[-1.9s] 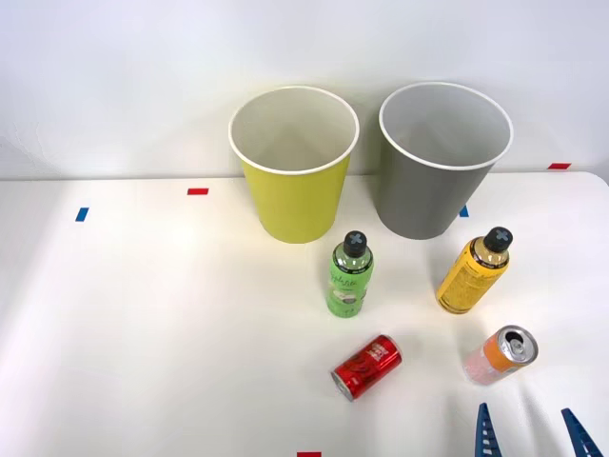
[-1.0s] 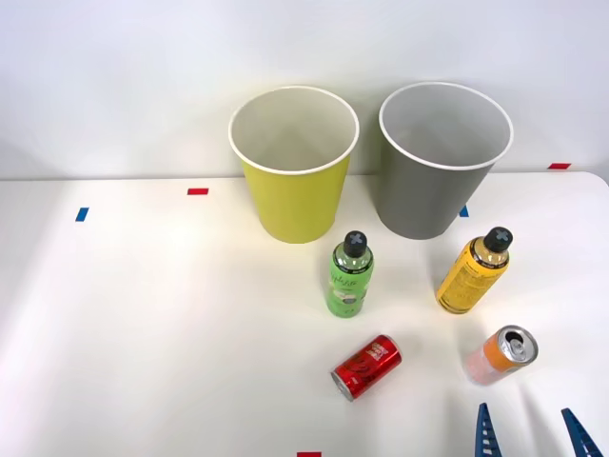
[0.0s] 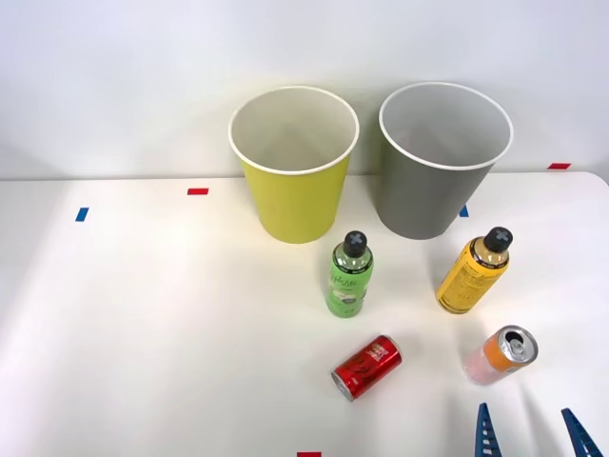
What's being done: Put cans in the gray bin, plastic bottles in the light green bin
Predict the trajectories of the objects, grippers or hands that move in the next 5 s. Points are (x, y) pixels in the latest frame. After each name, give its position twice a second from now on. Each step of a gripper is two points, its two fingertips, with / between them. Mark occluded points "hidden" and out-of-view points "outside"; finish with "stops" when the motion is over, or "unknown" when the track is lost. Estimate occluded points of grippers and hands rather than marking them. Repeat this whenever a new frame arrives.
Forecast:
pink and orange can: (501, 355) (501, 355) (501, 355) (501, 355) (501, 355) (501, 355) (500, 353) (498, 350) (494, 329) (472, 266) (450, 203)
robot's right gripper: (487, 409)/(563, 414) (487, 409)/(563, 414) (487, 419)/(562, 423) (478, 409)/(552, 406) (463, 374)/(531, 373) (456, 333)/(521, 332) (475, 326)/(518, 325) (496, 327)/(498, 327) (496, 310)/(498, 310) (473, 263)/(475, 262) (447, 177)/(449, 177)

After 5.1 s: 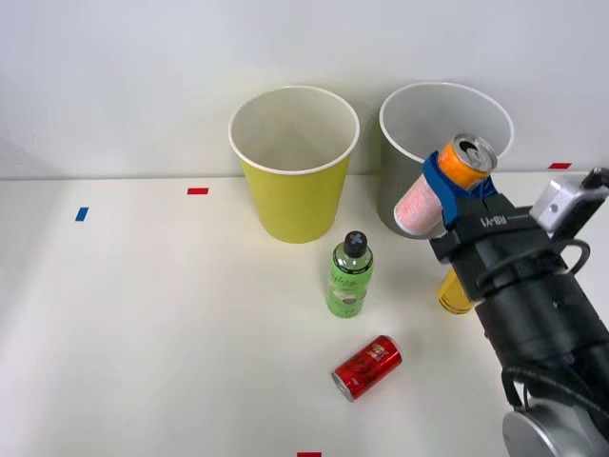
pink and orange can: (444, 186) (450, 122) (461, 75) (466, 57) (437, 110) hidden hidden hidden hidden hidden hidden
robot's right gripper: (445, 147)/(446, 147) (453, 74)/(455, 74) (458, 31)/(459, 31) (466, 26)/(467, 26) (434, 31)/(478, 29) (422, 36)/(489, 34) (446, 59)/(516, 57) (501, 136)/(578, 136) (535, 230)/outside (543, 289)/outside (508, 330)/(581, 329)

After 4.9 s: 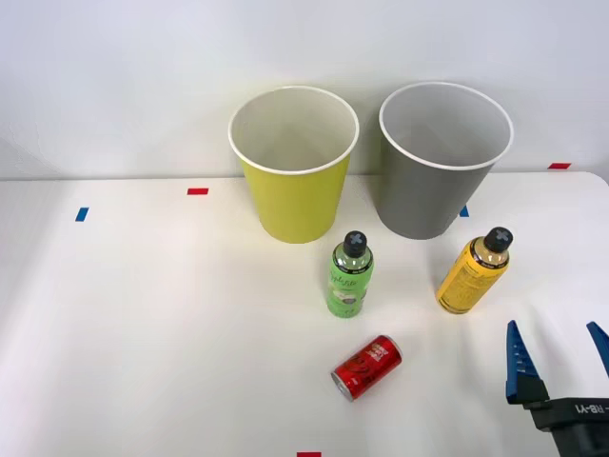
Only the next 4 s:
robot's right gripper: (514, 327)/(587, 328) (489, 330)/(565, 327) (472, 337)/(541, 335) (438, 366)/(503, 356) (435, 387)/(499, 377) (457, 388)/(523, 383) (467, 394)/(535, 390) stops

